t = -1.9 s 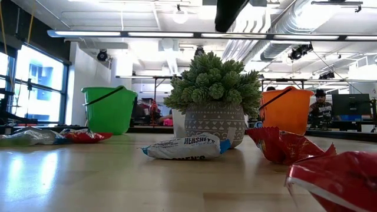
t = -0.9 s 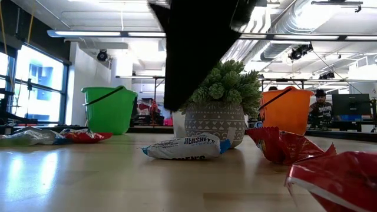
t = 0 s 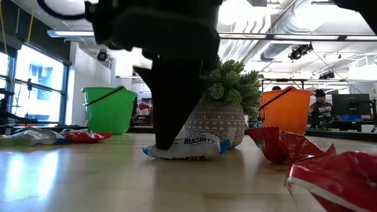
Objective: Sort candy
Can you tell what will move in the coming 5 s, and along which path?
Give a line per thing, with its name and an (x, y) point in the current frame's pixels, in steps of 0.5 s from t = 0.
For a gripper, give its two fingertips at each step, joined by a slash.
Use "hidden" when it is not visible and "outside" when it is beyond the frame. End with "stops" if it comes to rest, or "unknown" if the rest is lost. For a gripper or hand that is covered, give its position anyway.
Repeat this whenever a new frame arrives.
white Hershey's candy packet: (186, 147) (188, 144) hidden hidden (196, 45) hidden hidden hidden hidden hidden hidden
robot's right gripper: (165, 149)/(169, 141) (167, 164)/(170, 157) (166, 130)/(167, 130) outside (185, 37)/(186, 37) (193, 76)/(193, 76) (193, 86)/(195, 87) (217, 75)/(221, 76) (246, 32)/(260, 38) (313, 22)/(323, 27) outside

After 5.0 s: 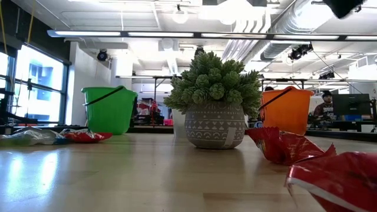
robot's right gripper: outside outside outside outside outside (274, 1)/(274, 1) outside outside outside outside outside

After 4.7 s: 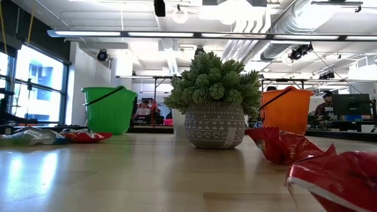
small red candy packet: hidden hidden hidden hidden hidden hidden hidden hidden (117, 43) (106, 68) hidden
robot's left gripper: outside outside outside outside outside outside outside outside (117, 40)/(118, 40) (117, 78)/(120, 76) (126, 80)/(129, 76)

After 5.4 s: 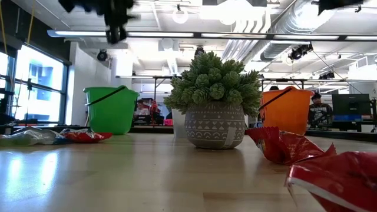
robot's left gripper: (140, 13)/(139, 2) outside outside outside outside outside outside outside outside outside outside
robot's right gripper: (315, 4)/(324, 19) outside outside outside outside outside outside outside outside outside outside

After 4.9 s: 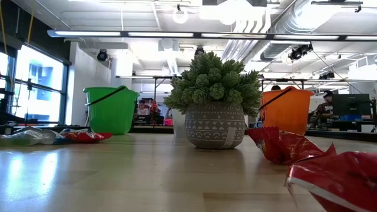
robot's left gripper: outside outside outside outside outside outside outside outside outside (121, 37)/(121, 36) (114, 74)/(117, 73)

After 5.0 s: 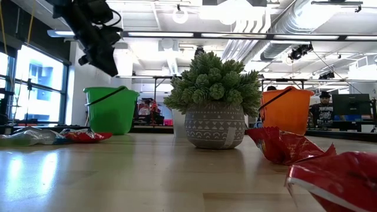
crinkled red candy packet: (289, 147) (289, 147) (289, 147) (286, 146) (285, 148) (296, 124) (237, 4) hidden hidden hidden hidden
robot's left gripper: (114, 74)/(117, 73) (118, 27)/(119, 18) outside outside outside outside outside outside outside outside outside
robot's right gripper: outside outside (313, 43)/(314, 51) (294, 138)/(283, 131) (284, 171)/(280, 161) (311, 136)/(311, 136) outside outside outside outside outside

